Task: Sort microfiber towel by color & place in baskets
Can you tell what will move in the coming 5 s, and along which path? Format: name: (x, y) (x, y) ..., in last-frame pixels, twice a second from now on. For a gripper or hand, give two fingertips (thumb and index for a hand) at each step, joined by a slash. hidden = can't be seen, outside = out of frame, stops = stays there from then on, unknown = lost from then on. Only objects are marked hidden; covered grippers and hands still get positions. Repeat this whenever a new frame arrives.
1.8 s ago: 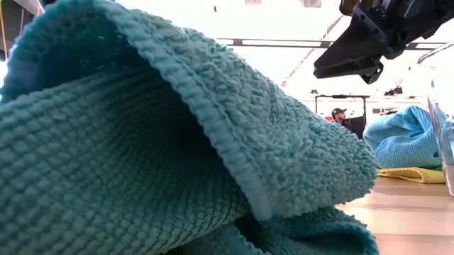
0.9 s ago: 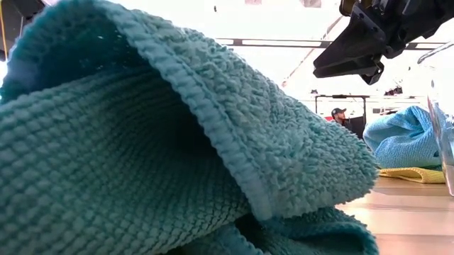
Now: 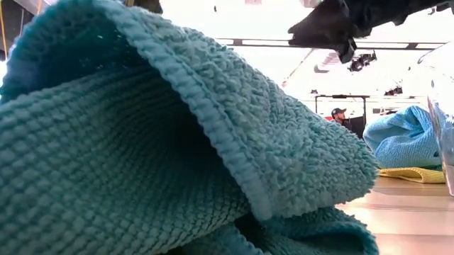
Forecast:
yellow microfiber towel: (117, 57) (215, 70) (242, 55) (255, 57) (267, 60) (271, 56) (263, 86) hidden hidden hidden hidden
robot's left gripper: (158, 62)/(158, 62) (226, 14)/(226, 14) outside outside (162, 15)/(163, 7) (104, 59)/(101, 50) (99, 58)/(95, 48) stops
robot's right gripper: (287, 32)/(287, 42) outside/(248, 8) (241, 28)/(245, 39) (246, 40)/(246, 40) (258, 41)/(258, 41) (263, 38)/(263, 38) (247, 66)/(247, 66) (224, 117)/(224, 117) (231, 155)/(231, 155) (221, 142)/(226, 142) (232, 103)/(236, 104)

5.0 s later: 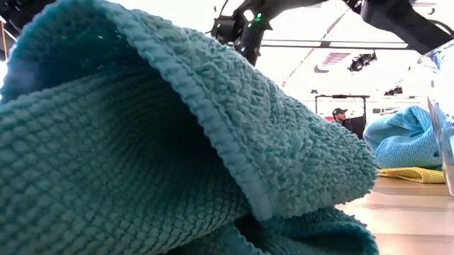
robot's left gripper: (99, 58)/(95, 49) (98, 59)/(94, 49) (99, 59)/(95, 49) (97, 59)/(93, 50) (99, 62)/(95, 53) (107, 88)/(106, 82) (110, 95)/(111, 88) (106, 64)/(107, 54) outside outside outside
robot's right gripper: (232, 103)/(236, 104) (244, 143)/(246, 143) (240, 146)/(243, 146) (236, 102)/(238, 103) (284, 64)/(287, 69) (327, 39)/(327, 47) (338, 81)/(337, 87) (338, 81)/(337, 87) (338, 81)/(337, 87) (338, 80)/(336, 87) (337, 77)/(336, 84)

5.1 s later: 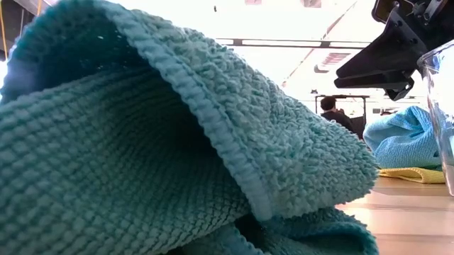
blue microfiber towel: hidden hidden hidden hidden hidden hidden (96, 60) (137, 59) (206, 58) (275, 57) (355, 18)
robot's left gripper: outside outside outside outside outside (48, 17)/(48, 17) outside outside (125, 21)/(121, 18) (92, 83)/(88, 81) (97, 83)/(93, 80)
robot's right gripper: (337, 77)/(335, 84) (321, 62)/(322, 71) (294, 13)/(291, 30) (296, 29)/(294, 46) (297, 33)/(295, 50) outside outside/(160, 0) (123, 13)/(137, 23) (167, 61)/(167, 62) (251, 5)/(251, 5) outside

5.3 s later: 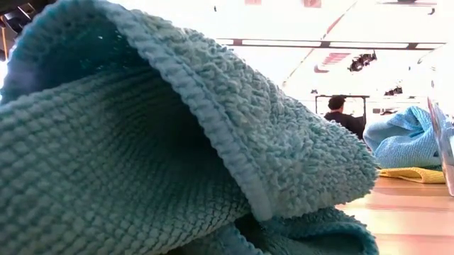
robot's left gripper: (99, 82)/(95, 78) (106, 78)/(101, 75) (107, 77)/(102, 74) (107, 77)/(102, 74) (107, 77)/(102, 74) (107, 77)/(102, 74) (104, 78)/(99, 74) (108, 73)/(102, 68) stops

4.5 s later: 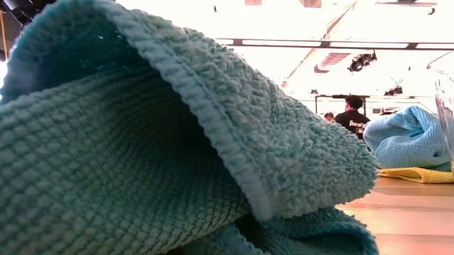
robot's left gripper: (110, 71)/(105, 65) (108, 72)/(104, 65) (109, 71)/(104, 65) (107, 71)/(102, 65) (108, 71)/(103, 64) (109, 70)/(104, 62) (109, 70)/(104, 62) (126, 62)/(123, 60) (155, 69)/(155, 69) outside outside
robot's right gripper: outside outside outside outside outside outside outside outside (374, 63)/(376, 62) (309, 52)/(314, 56) (288, 67)/(292, 71)

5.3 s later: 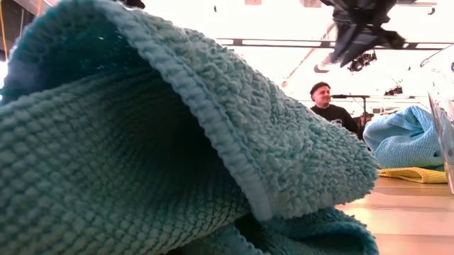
light blue microfiber towel: (409, 139) (409, 139) (409, 143) (409, 147) (406, 99) (436, 7) hidden hidden hidden hidden hidden
human hand: outside outside outside (327, 74)/(333, 76) (350, 61)/(355, 69) (382, 51)/(389, 61) (384, 141)/(386, 151) (412, 121)/(417, 132) (434, 105)/(441, 117) outside outside
robot's right gripper: (332, 63)/(339, 68) (360, 81)/(379, 85) (389, 114)/(413, 111) (414, 156)/(431, 155) (411, 78)/(412, 78) outside outside outside outside outside outside

